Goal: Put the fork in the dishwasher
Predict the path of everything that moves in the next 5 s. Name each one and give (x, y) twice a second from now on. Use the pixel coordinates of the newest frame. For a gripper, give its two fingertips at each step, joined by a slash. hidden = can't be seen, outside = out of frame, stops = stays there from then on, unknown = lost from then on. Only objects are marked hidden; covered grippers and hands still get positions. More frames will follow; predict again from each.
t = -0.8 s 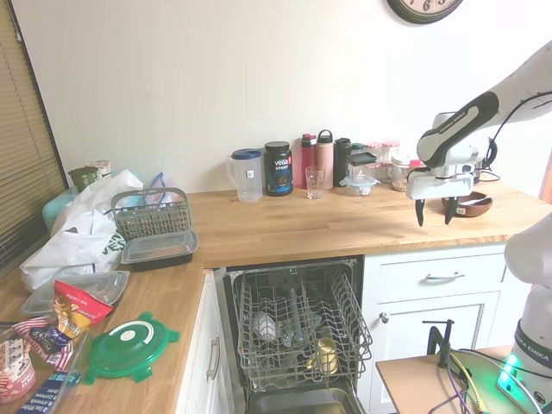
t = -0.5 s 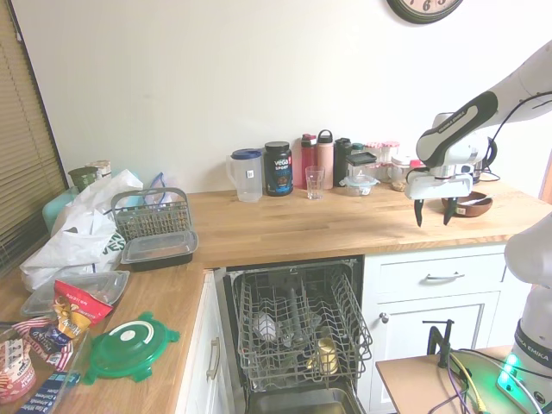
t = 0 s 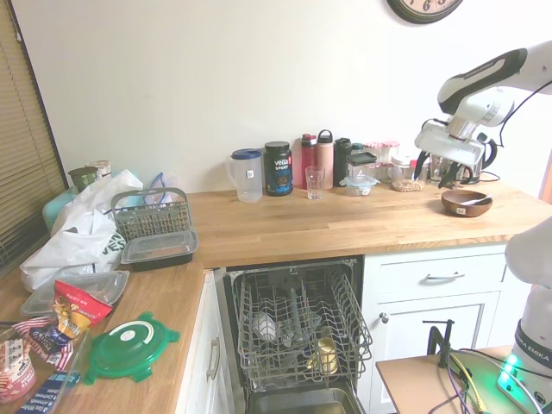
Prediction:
silver fork: (475, 201) (475, 201) (475, 201) (475, 201) (475, 201) (470, 200) (465, 198) (468, 186) (450, 176) (402, 205) (360, 252)
robot gripper: (415, 179)/(439, 187) (428, 179)/(449, 186) (439, 186)/(461, 194) (450, 195)/(472, 203) (452, 200)/(472, 204) (455, 202)/(468, 204) (458, 203)/(463, 204) (463, 194)/(468, 195) (446, 186)/(452, 188) (399, 212)/(405, 210) (358, 257)/(364, 254)

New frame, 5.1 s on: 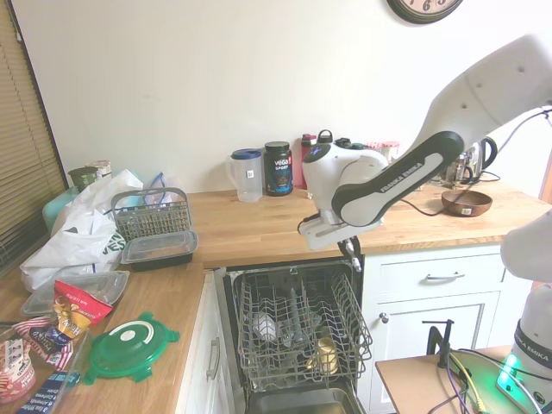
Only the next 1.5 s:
silver fork: (354, 259) (347, 289) (339, 318) (296, 318)
robot gripper: (353, 263)/(359, 260) (343, 292)/(349, 289) (334, 322)/(340, 318) (292, 321)/(298, 318)

